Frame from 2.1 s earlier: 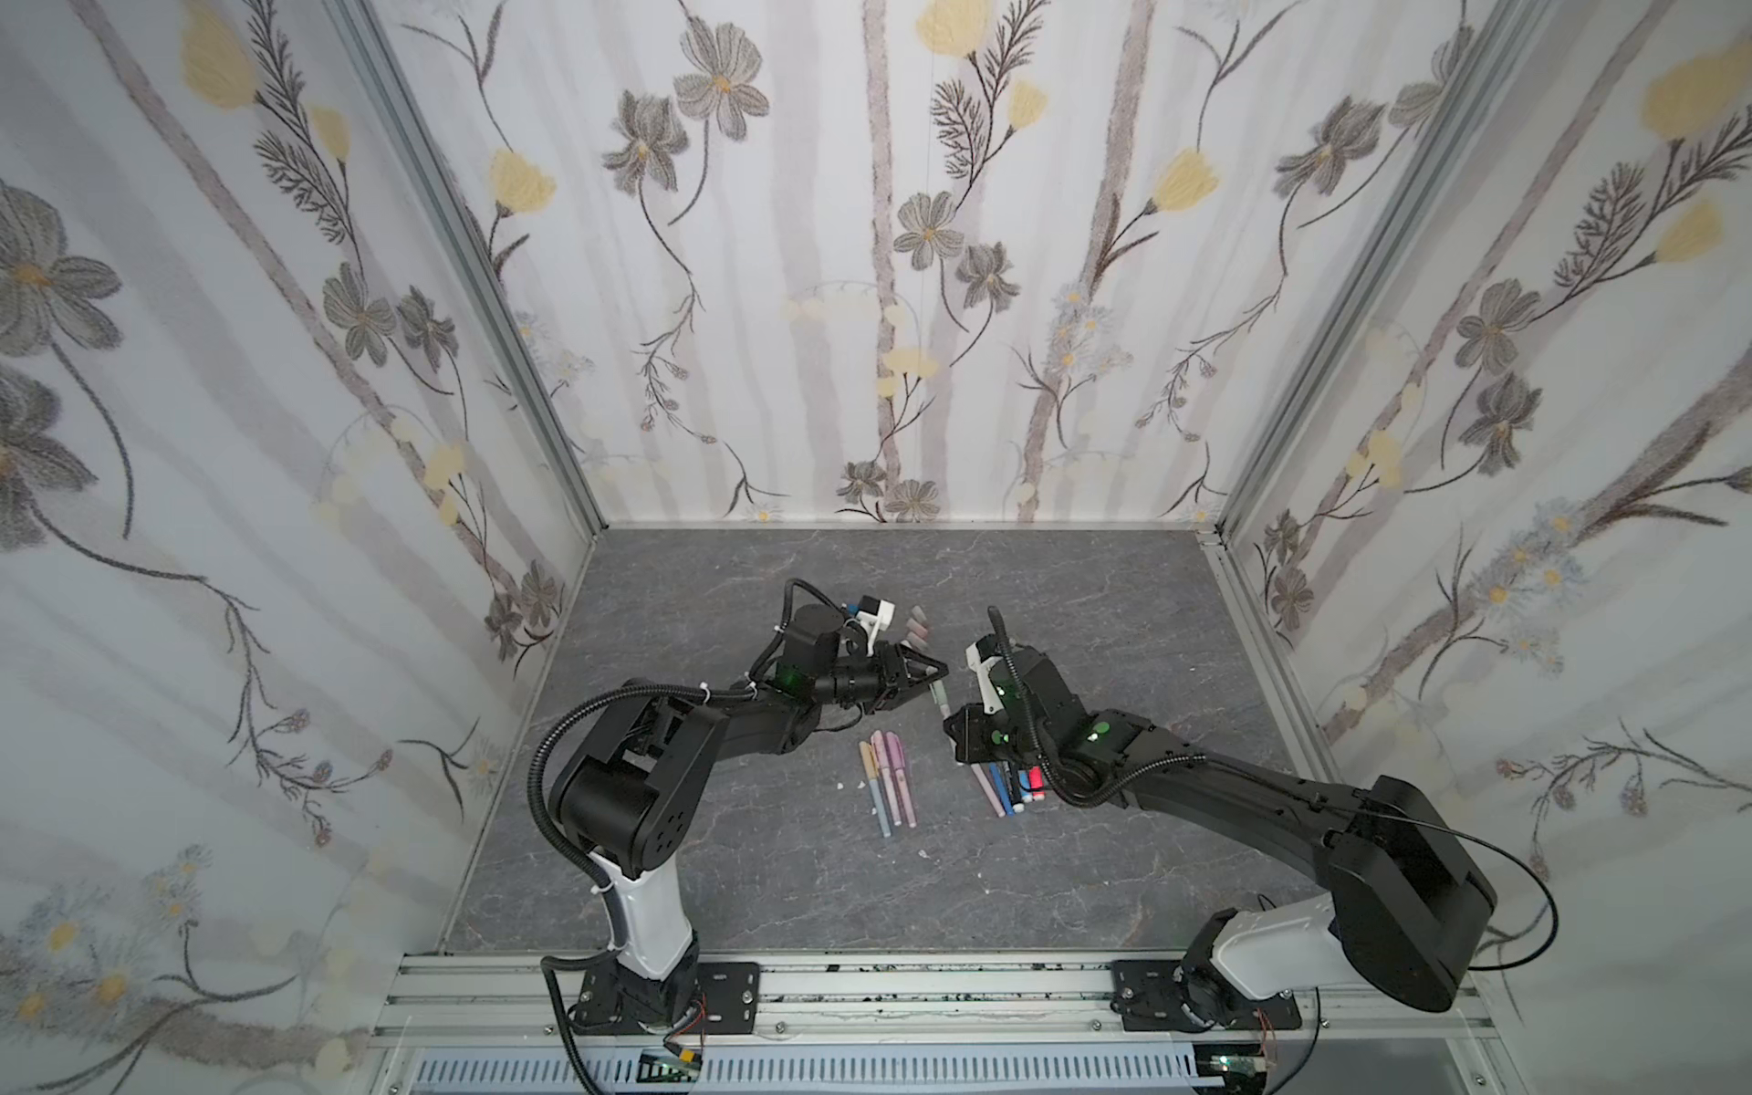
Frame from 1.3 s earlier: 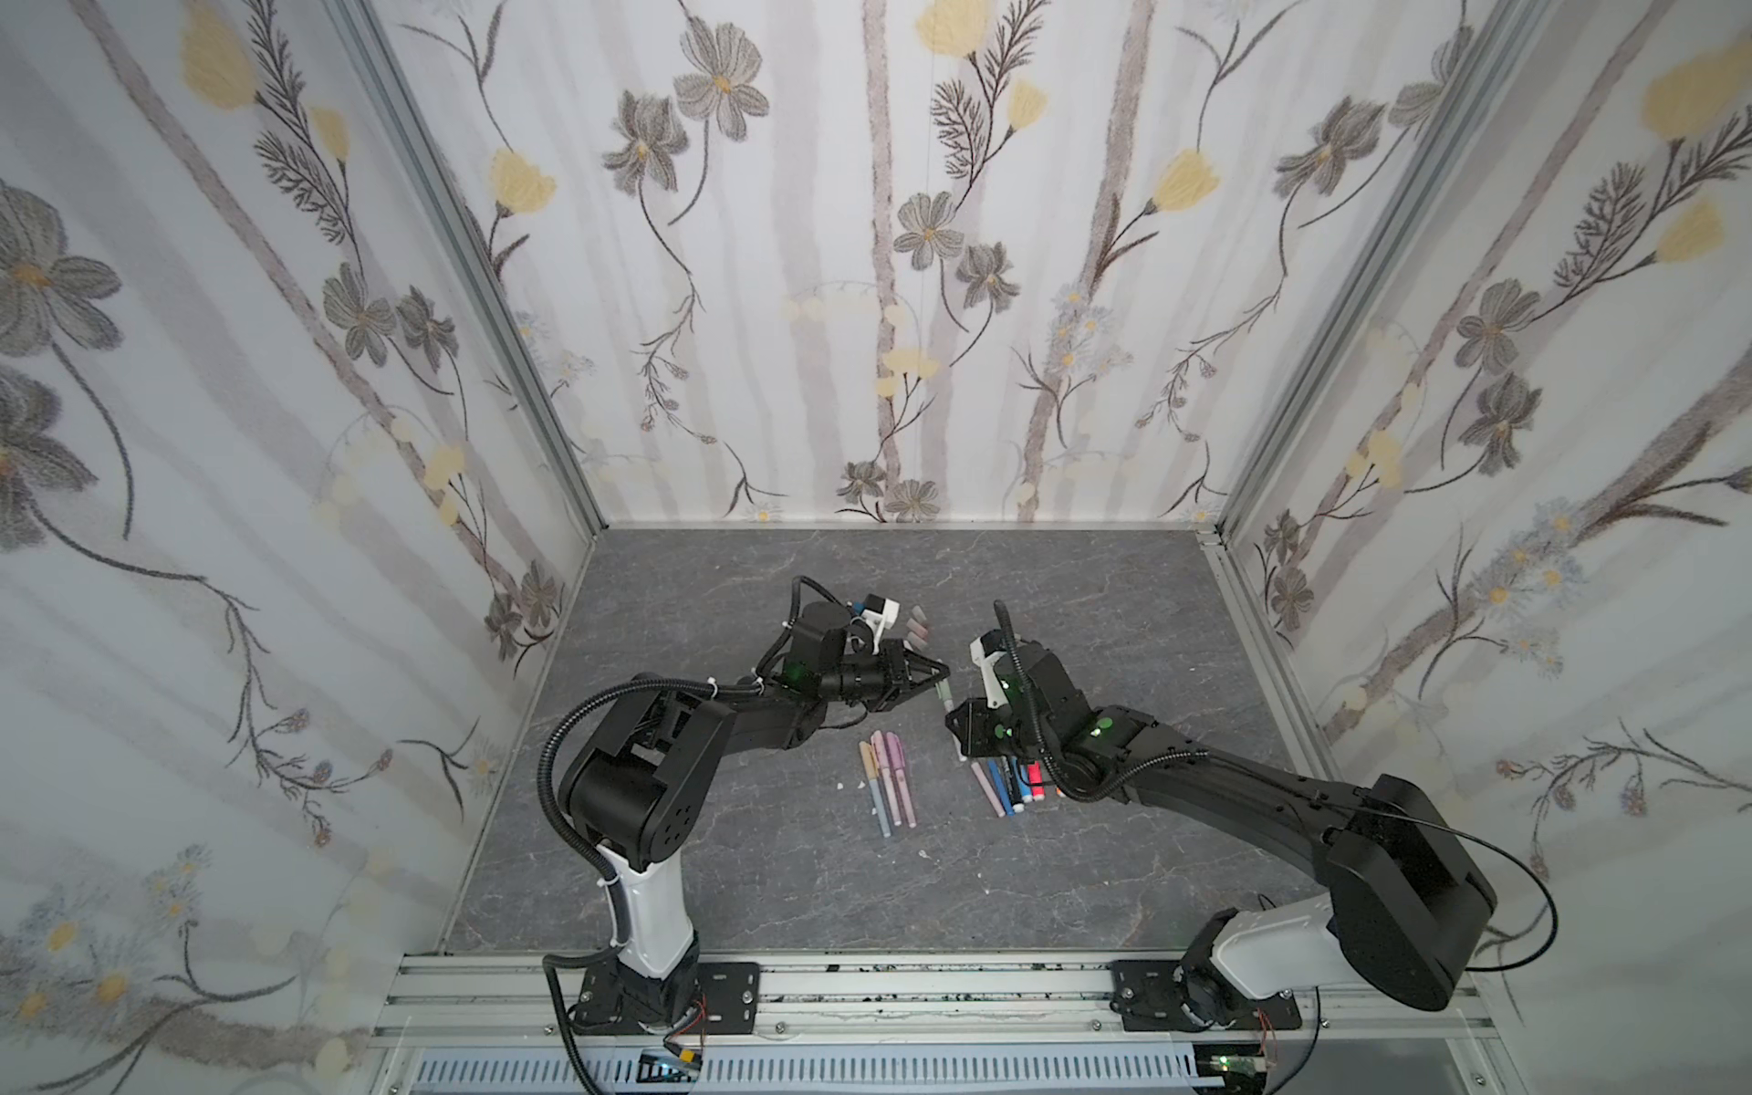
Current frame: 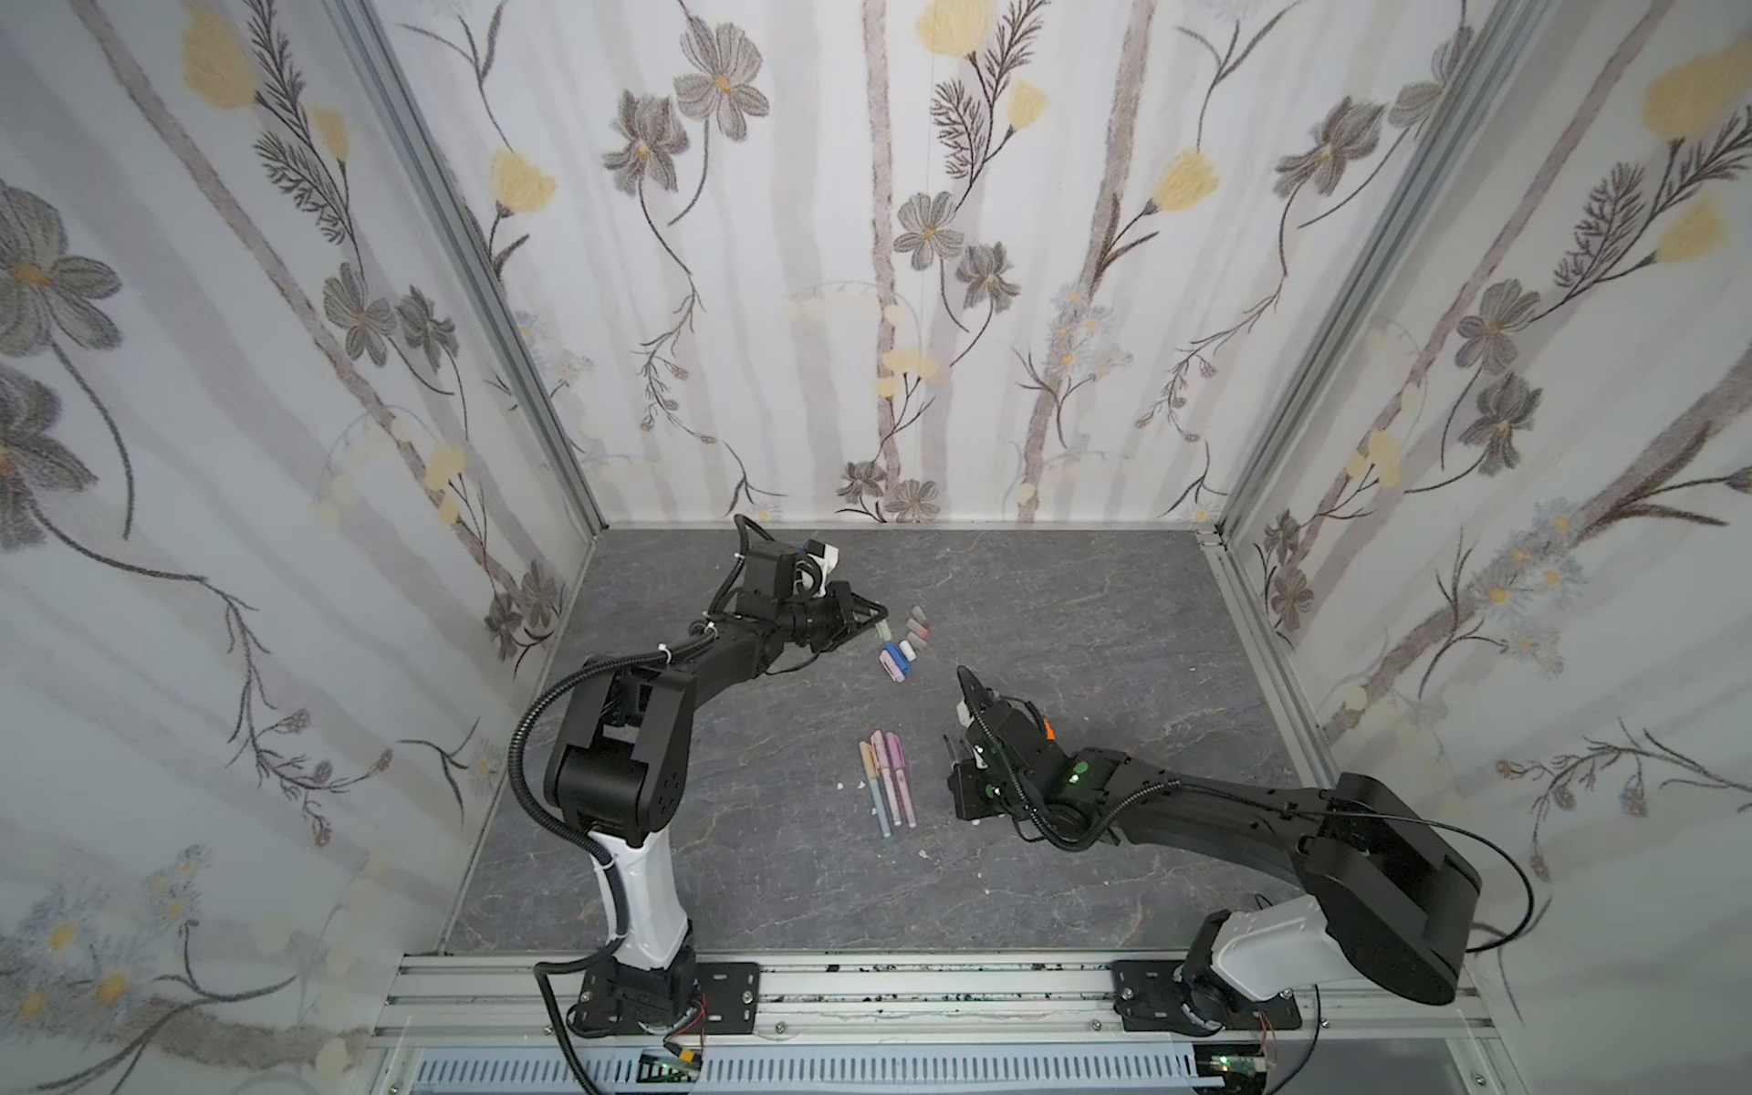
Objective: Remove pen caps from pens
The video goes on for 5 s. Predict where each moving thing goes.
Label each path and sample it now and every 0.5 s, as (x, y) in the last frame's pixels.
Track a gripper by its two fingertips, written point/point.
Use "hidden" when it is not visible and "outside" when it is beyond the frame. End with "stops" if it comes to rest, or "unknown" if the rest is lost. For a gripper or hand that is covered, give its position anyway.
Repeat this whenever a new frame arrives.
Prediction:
pale green pen cap: (884, 630) (843, 690) (847, 695) (851, 700) (865, 684) (881, 673) stops
robot's left gripper: (884, 615)/(887, 613) (844, 677)/(846, 675) (844, 678)/(846, 676) (847, 686)/(850, 684) (865, 672)/(867, 670) (871, 668)/(879, 661) (859, 655)/(866, 647) (828, 658)/(837, 649) (823, 664)/(832, 655) (824, 664)/(833, 655) (840, 663)/(850, 654)
robot's right gripper: (945, 775)/(948, 775) (949, 768)/(952, 767) (951, 767)/(961, 765) (957, 748)/(969, 746) (974, 731)/(987, 730) (979, 737)/(993, 735) (945, 747)/(959, 744) (903, 767)/(916, 763) (892, 777)/(905, 773) (889, 777)/(901, 773) (913, 765)/(915, 765)

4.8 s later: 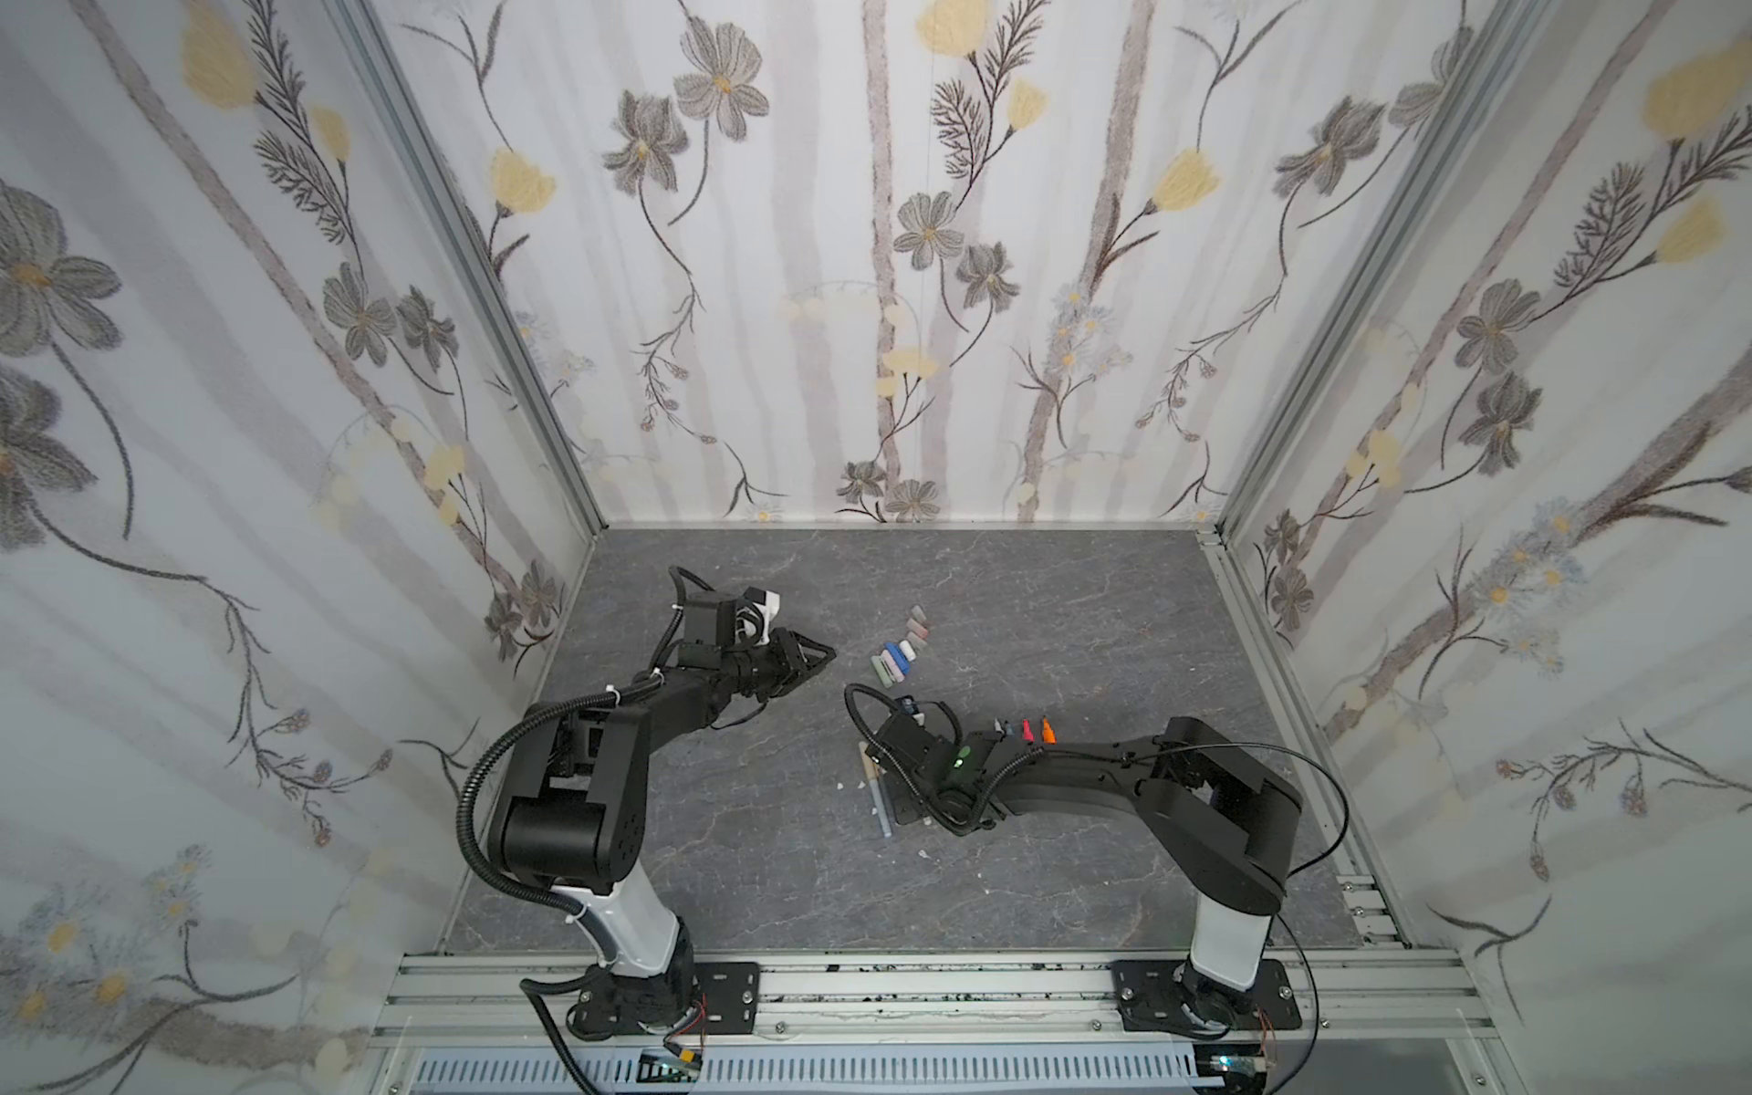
bright pink pen cap: hidden (923, 695) (925, 693) (931, 690) (936, 690) (942, 687) (942, 684) (913, 655) (885, 625) (854, 653) (841, 672)
robot's left gripper: (826, 662)/(835, 653) (874, 672)/(886, 664) (919, 686)/(930, 678) (929, 684)/(937, 678) (941, 680)/(942, 679) (945, 672)/(947, 670) (945, 668)/(947, 667) (946, 652)/(948, 650) (899, 595)/(901, 593) (849, 653)/(851, 651) (843, 660)/(844, 658)
robot's right gripper: (901, 775)/(902, 774) (928, 730)/(930, 730) (931, 719)/(933, 719) (932, 715)/(934, 714) (939, 715)/(940, 714) (936, 715)/(949, 714) (936, 717)/(942, 716) (939, 708)/(942, 708) (930, 758)/(933, 757) (937, 781)/(939, 780) (934, 781)/(944, 780)

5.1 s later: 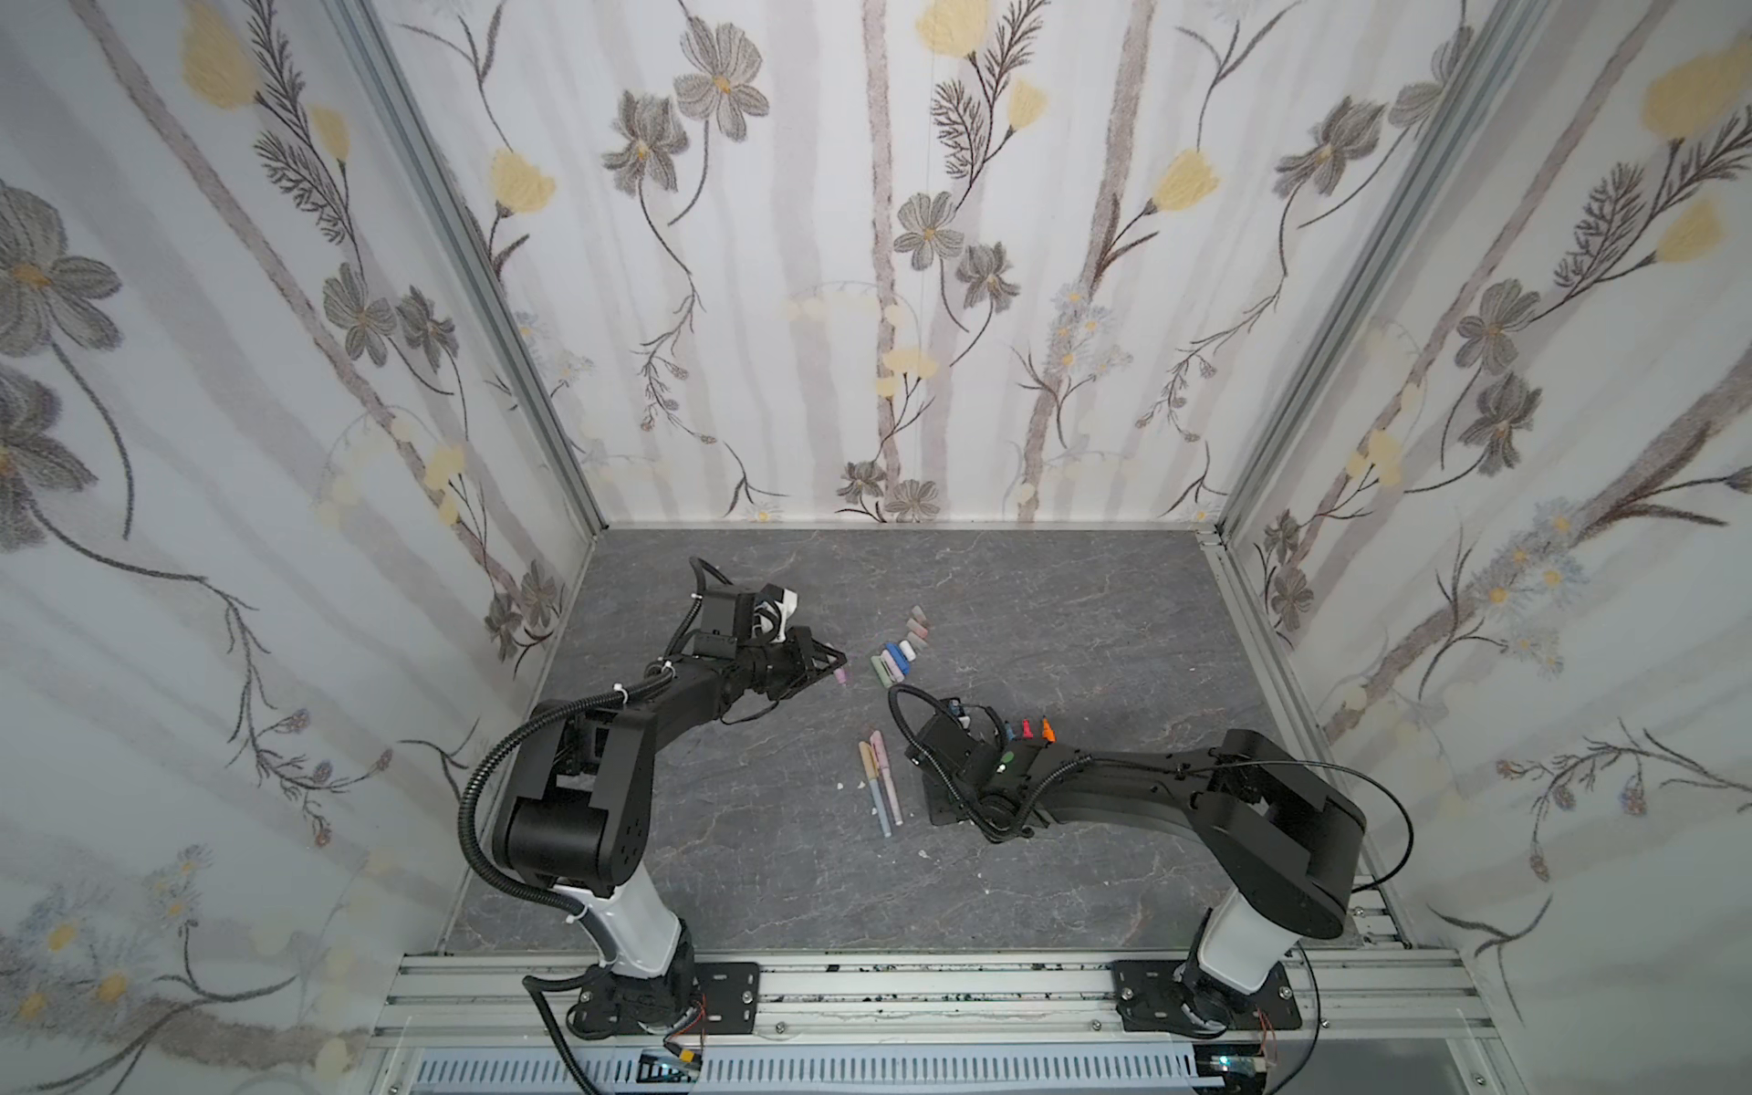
bright pink pen cap: (840, 673) (838, 693) (858, 697) (867, 694) stops
pale pink pen body: (890, 786) (890, 786) (890, 786) (890, 786) (890, 786) (890, 786) (890, 786) hidden hidden hidden (936, 742)
pale pink pen cap: (879, 747) (879, 747) (879, 747) (879, 747) (879, 747) (879, 747) (879, 747) hidden hidden hidden (920, 704)
robot's left gripper: (842, 661)/(844, 660) (842, 684)/(844, 682) (864, 689)/(866, 688) (865, 688)/(874, 680) (865, 687)/(875, 677) (865, 676)/(875, 666) (825, 670)/(836, 660) (812, 689)/(822, 679) (812, 688)/(823, 678) (815, 690)/(826, 680) (862, 693)/(873, 684)
robot's right gripper: (933, 780)/(943, 779) (936, 758)/(953, 756) (970, 735)/(988, 734) (973, 738)/(992, 737) (969, 741)/(987, 740) (942, 725)/(960, 723) (895, 770)/(913, 765) (878, 776)/(896, 772) (876, 778)/(894, 773) (889, 772)/(891, 772) (926, 733)/(928, 733)

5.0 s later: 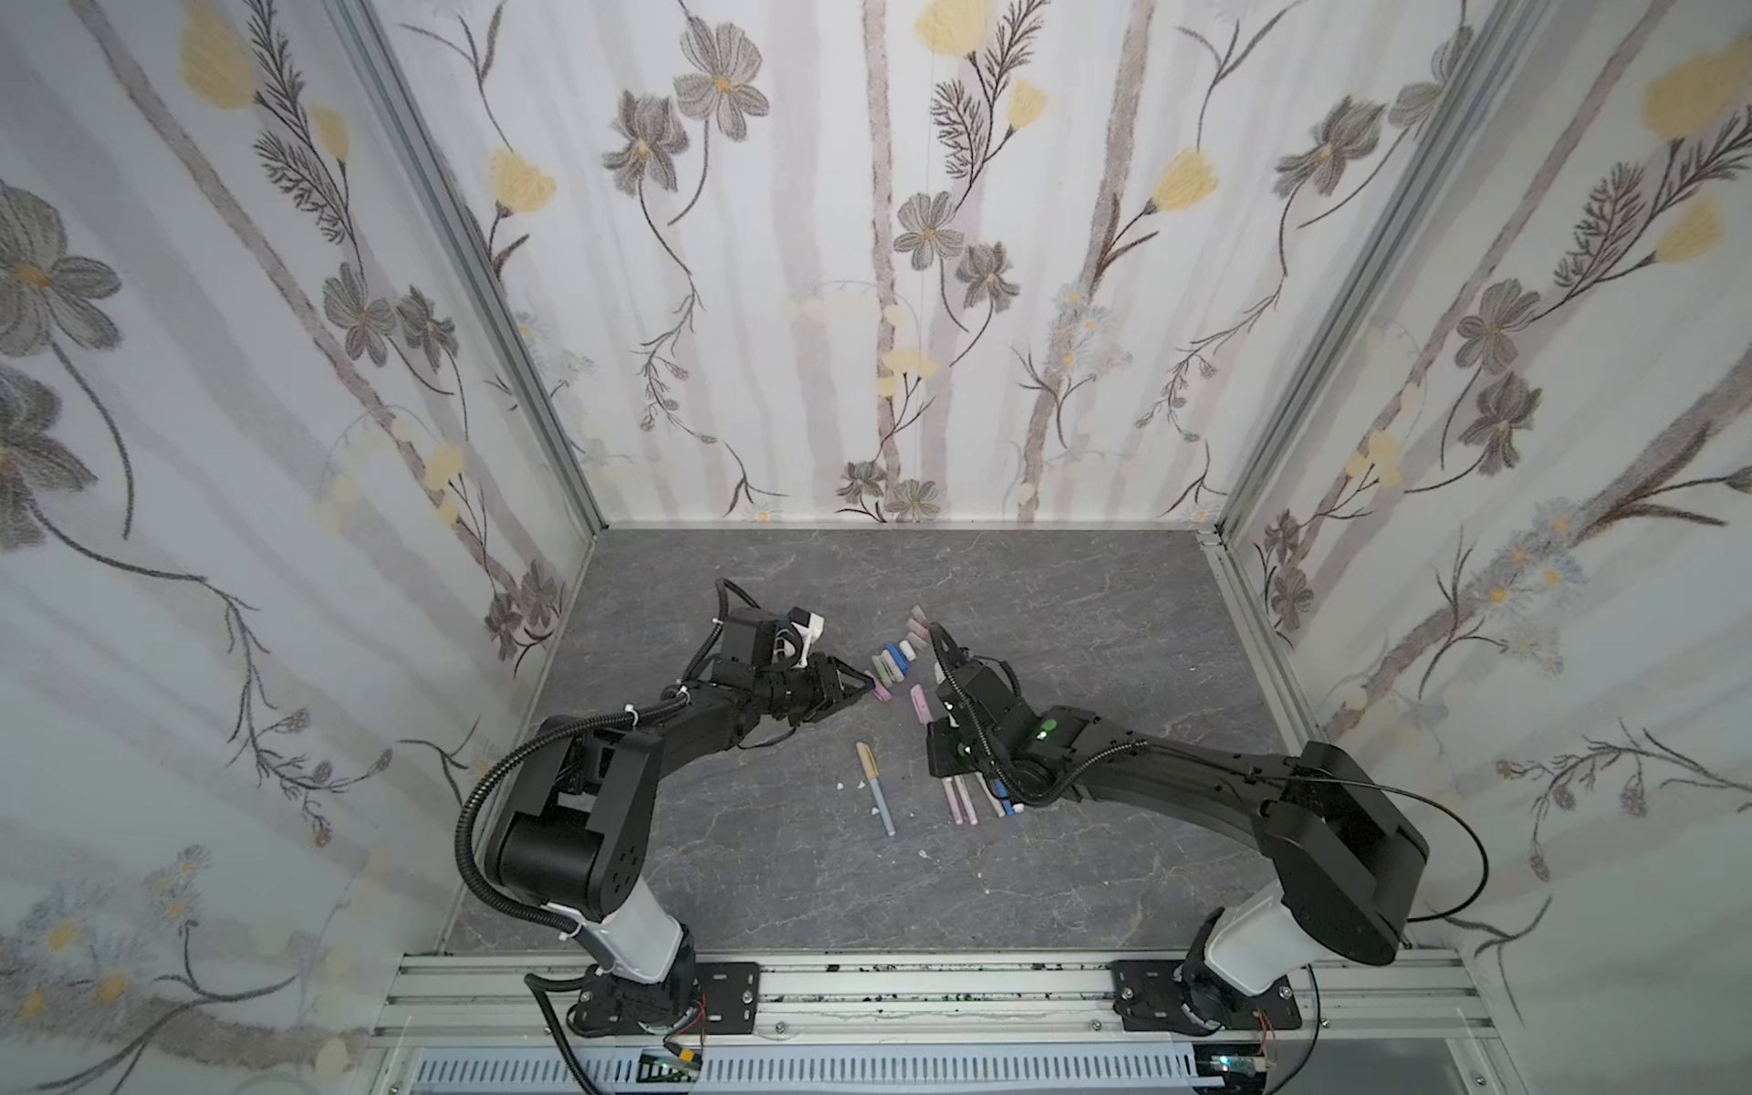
pale pink pen body: (936, 742) (936, 739) (936, 739) (939, 739) (938, 736) (937, 733) (936, 731) hidden hidden (942, 794) (942, 794)
pale pink pen cap: (920, 704) (920, 704) (923, 704) (925, 704) (923, 698) (921, 692) (909, 685) (854, 675) (832, 689) (847, 709) (864, 711)
robot's left gripper: (862, 693)/(873, 684) (906, 698)/(919, 688) (925, 695)/(931, 691) (929, 692)/(931, 690) (929, 688)/(931, 687) (931, 684)/(933, 682) (914, 673)/(915, 671) (842, 645)/(843, 643) (833, 683)/(834, 681) (846, 699)/(848, 698) (867, 708)/(869, 707)
robot's right gripper: (926, 733)/(928, 733) (926, 722)/(928, 721) (925, 720)/(926, 720) (923, 720)/(929, 719) (916, 722)/(926, 720) (922, 722)/(924, 722) (913, 727)/(916, 727) (905, 787)/(907, 786) (917, 790)/(923, 789) (920, 784)/(933, 782) (930, 754)/(943, 752)

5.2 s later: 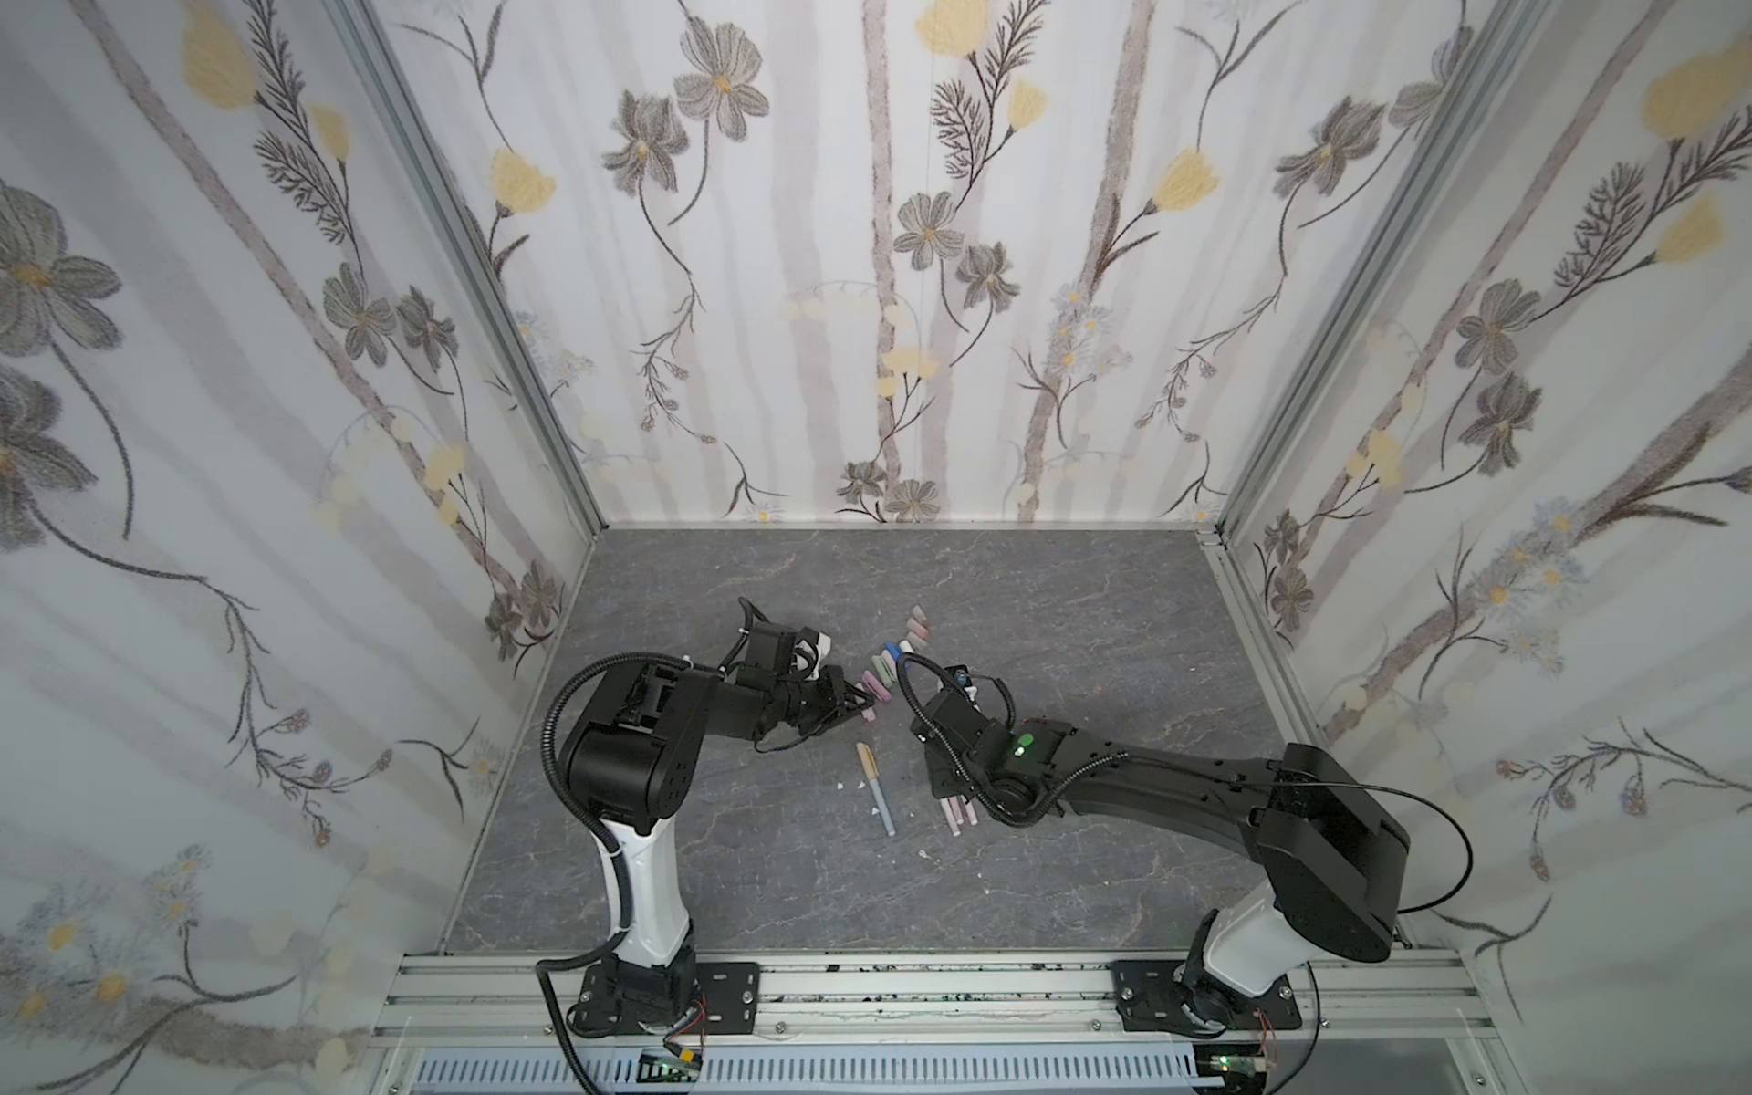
light blue pen body: (879, 799) (879, 799) (879, 799) (879, 799) (879, 799) hidden hidden hidden (914, 747) stops
light orange pen cap: (868, 758) (868, 758) (868, 758) (868, 758) hidden hidden hidden hidden (898, 711) stops
robot's left gripper: (869, 703)/(871, 702) (871, 690)/(877, 685) (864, 684)/(873, 677) (835, 673)/(844, 664) (815, 686)/(825, 677) (809, 690)/(819, 681) (811, 687)/(822, 679) (859, 701)/(872, 691) (892, 704)/(905, 695) (908, 701)/(911, 699) (910, 697)/(912, 695)
robot's right gripper: (937, 747)/(951, 745) (947, 748)/(961, 746) (929, 751)/(942, 748) (885, 765)/(899, 760) (860, 786)/(876, 780) (858, 786)/(873, 779) (883, 780)/(885, 779) (901, 736)/(903, 736) (899, 730)/(901, 729) stops

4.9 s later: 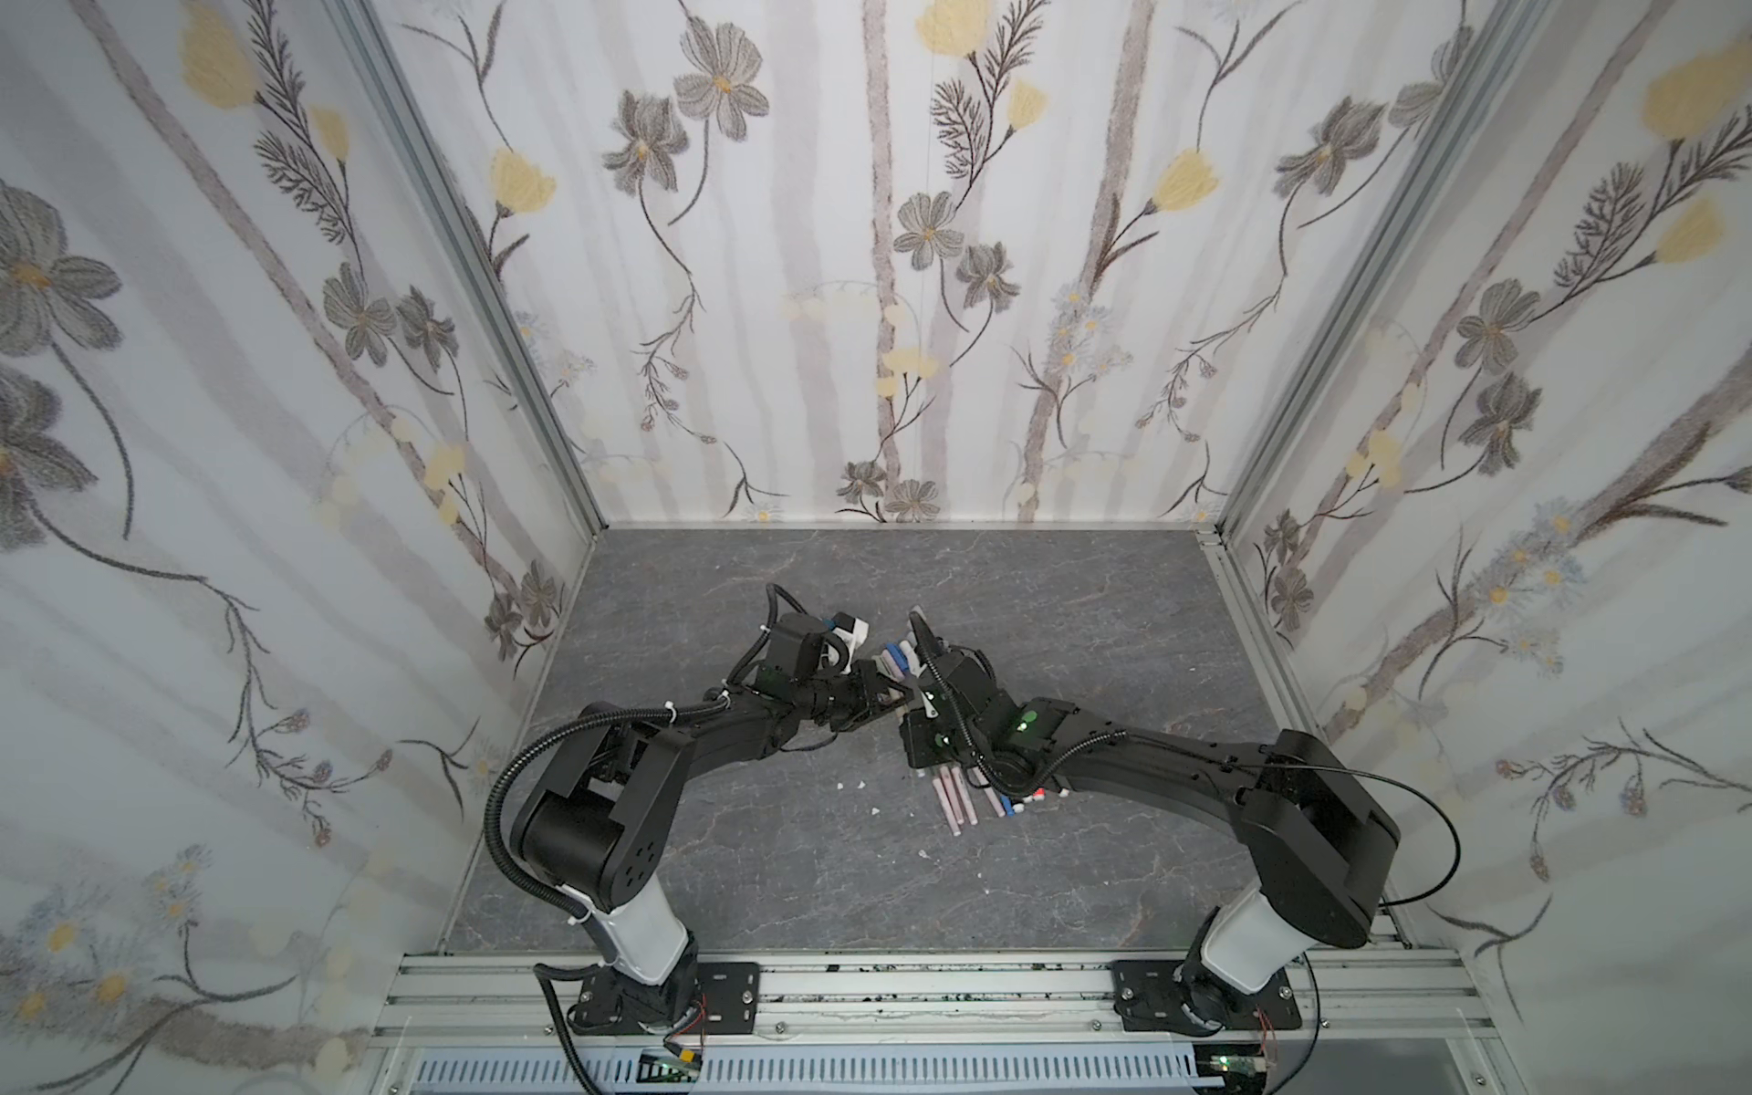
light blue pen body: (917, 742) (917, 742) (915, 751) (912, 769) hidden hidden (931, 802) stops
light orange pen cap: (903, 706) (903, 706) (891, 685) (865, 670) (846, 704) (839, 718) (848, 710) (855, 704) (862, 708) stops
robot's left gripper: (909, 698)/(912, 696) (911, 696)/(914, 694) (908, 685)/(910, 683) (859, 641)/(861, 639) (842, 705)/(844, 703) (844, 707)/(847, 705) (850, 702)/(854, 698) (854, 697)/(864, 688) (847, 702)/(859, 692) (859, 708)/(869, 697) (799, 674)/(826, 652)
robot's right gripper: (899, 721)/(904, 720) (899, 723)/(902, 722) (901, 721)/(902, 721) (903, 777)/(905, 776) (908, 781)/(910, 780) (914, 788)/(919, 787) (910, 782)/(923, 779) (937, 743)/(956, 740) (941, 738)/(967, 735) (867, 710)/(896, 705) (937, 691)/(997, 687)

